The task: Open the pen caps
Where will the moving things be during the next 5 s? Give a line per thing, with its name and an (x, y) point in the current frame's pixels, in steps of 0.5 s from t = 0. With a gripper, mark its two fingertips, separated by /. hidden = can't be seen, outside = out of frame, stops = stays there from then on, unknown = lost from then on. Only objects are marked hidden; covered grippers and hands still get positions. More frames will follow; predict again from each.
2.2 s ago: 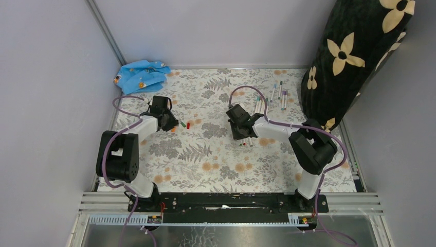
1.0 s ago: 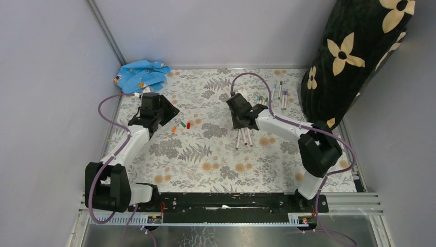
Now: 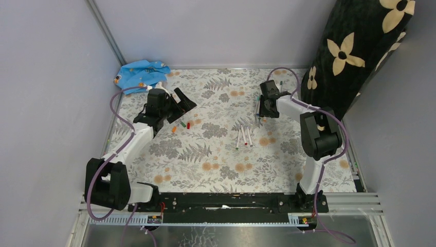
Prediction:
white pen with orange tip: (266, 111) (266, 111) (266, 111) (267, 111) (271, 112) (272, 113) (272, 112) hidden hidden (218, 125) (218, 126)
robot's left gripper: (183, 113)/(196, 104) (184, 112)/(197, 103) (186, 112)/(199, 104) (189, 110)/(202, 102) (197, 113)/(206, 105) (190, 109)/(200, 101) (188, 112)/(199, 104) (198, 111)/(210, 105) (207, 114)/(219, 109) (211, 113)/(218, 109) (211, 113)/(215, 111)
robot's right gripper: (264, 116)/(271, 116) (264, 114)/(271, 115) (265, 116)/(272, 117) (269, 116)/(271, 116) (270, 116)/(271, 117) (271, 119)/(272, 119) (271, 116)/(272, 116) (247, 122)/(248, 122) (222, 126)/(223, 126) (216, 128)/(217, 128) (216, 130)/(217, 130)

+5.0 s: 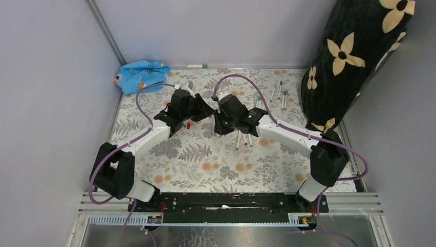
white pen with orange tip: (218, 126) (218, 126) (218, 127) (216, 126) (216, 126) (216, 125) (217, 127) (220, 140) (219, 143) (216, 138) (213, 134)
robot's left gripper: (211, 113)/(215, 111) (213, 112)/(214, 111) (215, 113)/(216, 112) (214, 111)/(215, 111) (210, 112)/(211, 111) (210, 108)/(211, 107) (209, 107)/(209, 105) (195, 81)/(195, 81) (192, 108)/(198, 100) (196, 116)/(203, 108) (199, 118)/(206, 110)
robot's right gripper: (216, 130)/(217, 130) (216, 131)/(217, 130) (214, 129)/(218, 128) (215, 126)/(215, 126) (214, 127)/(214, 127) (214, 123)/(214, 123) (213, 123)/(213, 123) (218, 151)/(218, 151) (216, 143)/(216, 143) (213, 137)/(213, 137) (211, 135)/(211, 135)

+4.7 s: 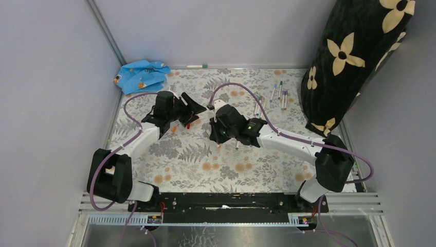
white pen with orange tip: (215, 137) (211, 130) (208, 128) (208, 128) (208, 127) (208, 127) (210, 129) (216, 135) (228, 148) (243, 134) (251, 136)
robot's left gripper: (199, 116)/(205, 108) (201, 119)/(207, 111) (203, 119)/(208, 112) (205, 117)/(206, 115) (205, 117)/(206, 115) (204, 117)/(205, 116) (205, 115)/(205, 115) (208, 116)/(208, 116) (199, 99)/(199, 99) (195, 116)/(196, 116) (192, 125)/(195, 123)
robot's right gripper: (212, 137)/(212, 137) (209, 133)/(209, 133) (207, 128)/(207, 128) (206, 126)/(206, 126) (205, 126)/(205, 126) (206, 127)/(206, 127) (208, 128)/(208, 128) (214, 133)/(214, 133) (224, 152)/(224, 152) (239, 132)/(239, 132) (250, 132)/(250, 132)

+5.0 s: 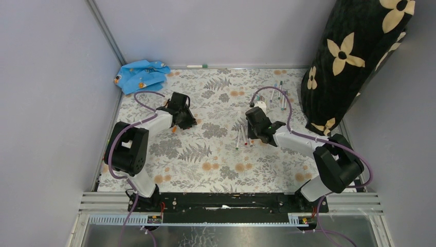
robot's left gripper: (192, 125)/(195, 123) (192, 127)/(197, 123) (192, 123)/(197, 120) (193, 120)/(199, 116) (198, 117)/(202, 113) (199, 117)/(203, 114) (199, 119)/(204, 115) (200, 119)/(204, 115) (198, 114)/(203, 110) (189, 110)/(193, 106) (183, 110)/(188, 106)
robot's right gripper: (251, 132)/(251, 132) (255, 136)/(255, 136) (249, 136)/(260, 135) (242, 107)/(255, 106) (248, 101)/(257, 100) (249, 100)/(256, 100) (253, 100)/(255, 100) (252, 101)/(254, 101) (250, 103)/(250, 103) (219, 119)/(219, 119) (199, 126)/(199, 126)

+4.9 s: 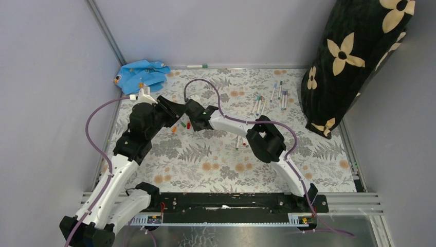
white pen with teal tip: (255, 105) (255, 105) (255, 105) (255, 105) (255, 105) (255, 105) hidden (250, 111) (240, 110) (225, 120) (219, 123)
teal pen cap: (258, 98) (258, 98) hidden hidden hidden hidden hidden hidden (236, 101) (220, 112) (215, 113)
robot's left gripper: (184, 110)/(188, 106) (182, 109)/(186, 105) (184, 109)/(190, 103) (192, 109)/(199, 103) (195, 108)/(203, 103) (197, 108)/(204, 103) (197, 108)/(205, 103) (203, 112)/(211, 106) (211, 112)/(218, 106) stops
robot's right gripper: (199, 126)/(199, 126) (198, 123)/(204, 121) (231, 102)/(240, 101) (245, 103)/(253, 103) (249, 105)/(257, 105) (250, 106)/(257, 107) (252, 107)/(252, 107) (252, 115)/(252, 115) (239, 112)/(239, 112) (224, 120)/(224, 120) (220, 125)/(220, 125)

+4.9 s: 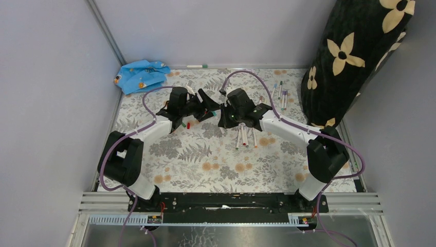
white pen with teal tip: (219, 123) (219, 123) (218, 123) (218, 122) (217, 121) (219, 125) (226, 128) (234, 131) (242, 134) (246, 136) (247, 137)
teal pen cap: (215, 113) (214, 113) (214, 113) (214, 113) (213, 112) (214, 116) (209, 118) (202, 120) (195, 122) stops
robot's left gripper: (215, 113)/(221, 106) (215, 112)/(220, 107) (217, 110)/(218, 109) (217, 109)/(217, 109) (217, 107)/(217, 107) (215, 108)/(215, 108) (213, 105)/(213, 105) (204, 102)/(204, 102) (193, 119)/(193, 119) (190, 124)/(193, 123) (189, 124)/(195, 122)
robot's right gripper: (220, 124)/(220, 124) (219, 124)/(219, 124) (219, 124)/(219, 124) (216, 125)/(218, 124) (213, 121)/(215, 120) (214, 122)/(215, 122) (219, 134)/(220, 134) (227, 143)/(228, 142) (238, 133)/(239, 133) (244, 136)/(245, 136) (244, 137)/(245, 137)

